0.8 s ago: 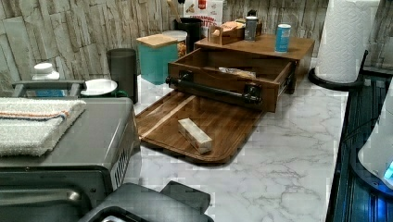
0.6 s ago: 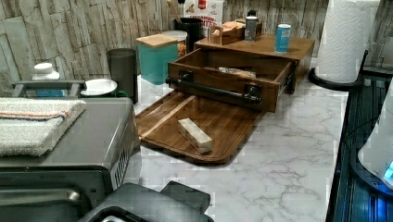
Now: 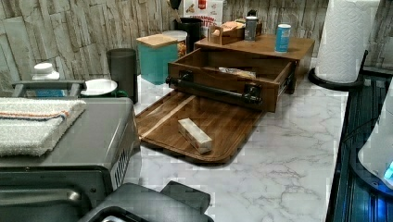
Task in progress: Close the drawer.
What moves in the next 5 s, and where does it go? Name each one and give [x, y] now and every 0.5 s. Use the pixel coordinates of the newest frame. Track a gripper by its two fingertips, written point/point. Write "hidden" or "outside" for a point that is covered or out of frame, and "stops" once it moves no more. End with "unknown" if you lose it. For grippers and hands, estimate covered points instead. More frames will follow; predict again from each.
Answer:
wooden drawer with black bar handle: [228, 80] [228, 80] [228, 80] [228, 80] [228, 80] [228, 80] [232, 77] [241, 70] [248, 63] stops
black robot gripper: [174, 9]/[176, 9] [169, 33]/[172, 33] [170, 60]/[173, 59] [178, 88]/[181, 87] [180, 100]/[184, 99] [188, 101]/[191, 100] [197, 96]/[201, 95] [210, 83]/[213, 82] [223, 74]/[227, 73] stops

